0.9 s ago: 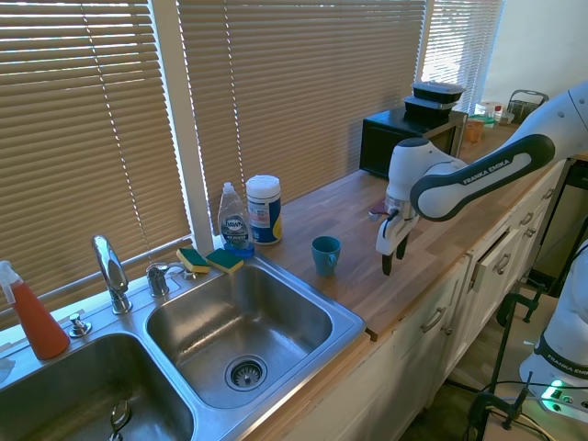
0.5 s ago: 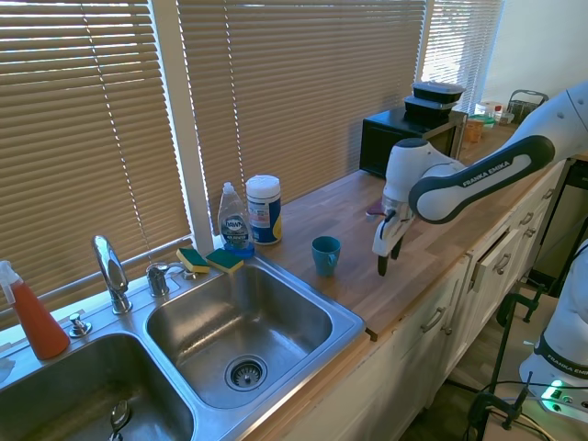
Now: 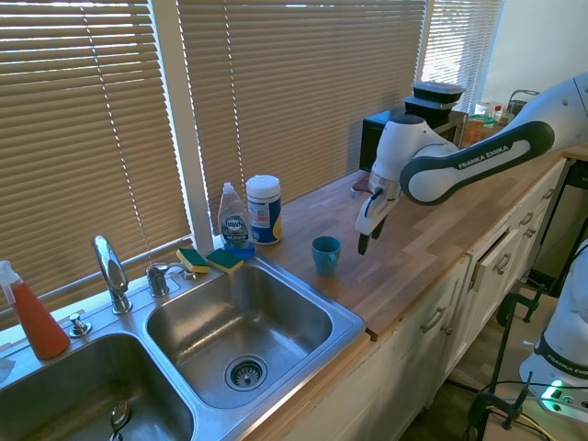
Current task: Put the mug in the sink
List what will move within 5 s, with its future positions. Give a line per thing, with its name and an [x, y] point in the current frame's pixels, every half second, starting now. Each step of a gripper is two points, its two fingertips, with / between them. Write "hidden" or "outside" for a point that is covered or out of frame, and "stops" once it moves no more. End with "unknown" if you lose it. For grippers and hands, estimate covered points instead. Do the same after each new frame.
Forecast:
teal mug: [325, 255] [325, 255] [325, 255] [325, 255] [323, 255] [321, 257] [318, 254] [305, 256] [284, 262] [256, 309] [250, 331]
robot gripper: [361, 255]/[375, 239] [329, 250]/[345, 235] [311, 266]/[328, 248] [303, 275]/[322, 255] [304, 274]/[319, 257] [308, 272]/[315, 262] [307, 266]/[313, 259] [294, 269]/[300, 262] [274, 278]/[279, 271] [245, 322]/[251, 315] [241, 341]/[246, 334]

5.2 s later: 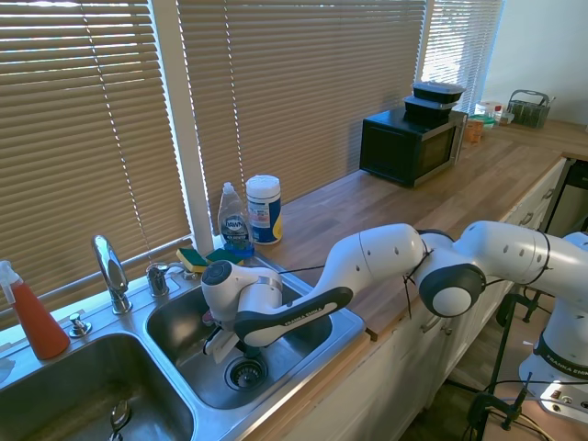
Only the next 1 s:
robot gripper: [239, 348]/[244, 342] [230, 351]/[246, 336] [228, 345]/[249, 322]

